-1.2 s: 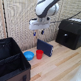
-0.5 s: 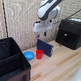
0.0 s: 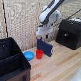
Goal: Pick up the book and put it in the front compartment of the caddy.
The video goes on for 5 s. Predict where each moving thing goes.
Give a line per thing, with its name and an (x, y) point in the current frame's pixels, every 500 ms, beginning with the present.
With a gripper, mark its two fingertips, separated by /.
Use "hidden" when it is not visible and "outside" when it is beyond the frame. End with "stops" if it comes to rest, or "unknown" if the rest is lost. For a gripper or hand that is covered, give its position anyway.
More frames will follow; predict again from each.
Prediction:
dark blue book: (45, 47) (45, 47) (45, 47) (45, 47) (45, 47) (44, 46) (45, 39) (45, 34) (44, 32) (43, 30) (40, 29)
gripper: (47, 38)/(42, 39) (47, 41)/(42, 42) (47, 44)/(42, 46) (47, 45)/(42, 47) (47, 45)/(43, 46) (45, 44)/(44, 44) (45, 37)/(43, 37) (48, 29)/(46, 29) (49, 26)/(47, 26) (46, 26)/(44, 26) (42, 26)/(40, 26)

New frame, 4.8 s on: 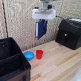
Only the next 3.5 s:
dark blue book: (41, 29) (39, 28) (37, 26) (35, 27) (30, 31) (25, 37) (18, 45) (11, 54)
gripper: (44, 26)/(42, 26) (41, 25)/(40, 25) (40, 23)/(38, 23) (38, 23)/(36, 23) (34, 25)/(32, 25) (29, 31)/(27, 31) (23, 39)/(21, 38) (15, 46)/(14, 46)

